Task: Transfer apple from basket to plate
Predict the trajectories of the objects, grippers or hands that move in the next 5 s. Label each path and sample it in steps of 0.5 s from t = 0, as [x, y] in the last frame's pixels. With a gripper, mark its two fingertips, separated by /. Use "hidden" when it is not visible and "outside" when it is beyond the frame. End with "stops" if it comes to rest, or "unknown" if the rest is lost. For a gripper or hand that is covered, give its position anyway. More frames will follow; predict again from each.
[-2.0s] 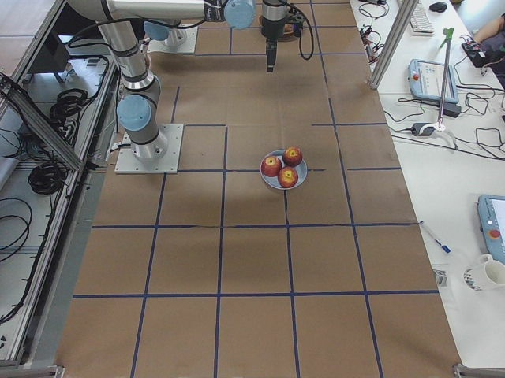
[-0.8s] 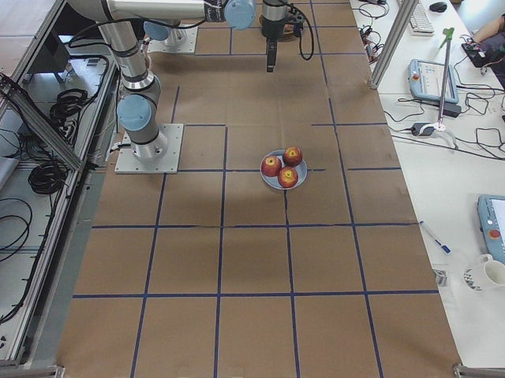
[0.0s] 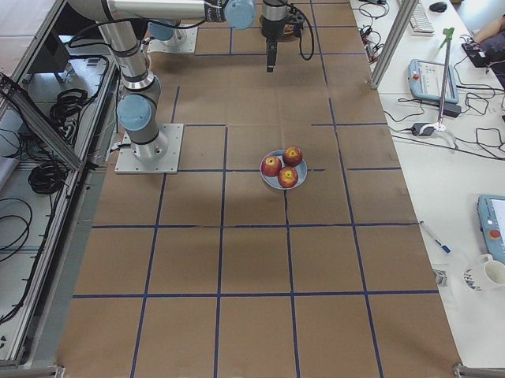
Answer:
red-yellow apple: hidden hidden hidden hidden hidden hidden hidden hidden [282, 45] [279, 58] [275, 78]
robot's left gripper: outside/[277, 1] outside/[286, 5] [291, 7]/[286, 17] [289, 15]/[284, 24] [285, 19]/[280, 28] [284, 22]/[280, 30] [285, 23]/[282, 28] [289, 16]/[287, 21] [288, 31]/[288, 37] [281, 61]/[281, 68] [276, 77]/[276, 84]

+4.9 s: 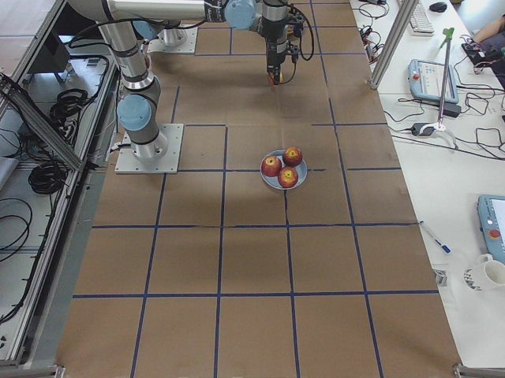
robot's left gripper: [277, 76]/[277, 83] [276, 79]/[276, 86] [277, 73]/[277, 85] [283, 40]/[283, 53] outside/[269, 2] outside stops
robot's right gripper: [270, 56]/[270, 72] [270, 56]/[270, 71] [270, 56]/[270, 71] [270, 56]/[270, 71] [270, 56]/[270, 71] [276, 56]/[275, 71] [281, 53]/[280, 66] [281, 60]/[280, 73] [277, 70]/[276, 82] [276, 75]/[275, 87] [277, 78]/[277, 86]

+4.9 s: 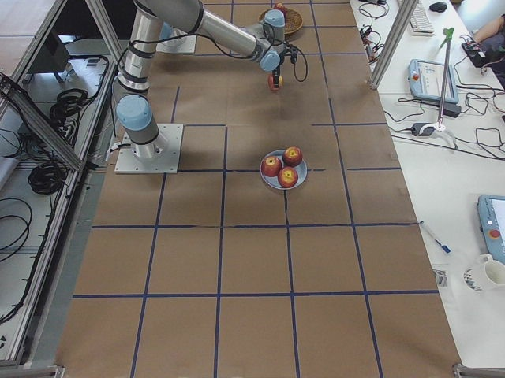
red-yellow apple: [275, 81] [282, 93] [289, 106] [296, 118] [291, 138] [286, 154] stops
robot's right gripper: [277, 78]/[276, 87] [284, 67]/[284, 75] [294, 76]/[295, 84] [298, 112]/[301, 123] [290, 142]/[294, 153] [286, 152]/[289, 163] [285, 154]/[289, 165] [287, 142]/[293, 160] [288, 109]/[294, 127] [281, 69]/[281, 86] [272, 57]/[272, 73]

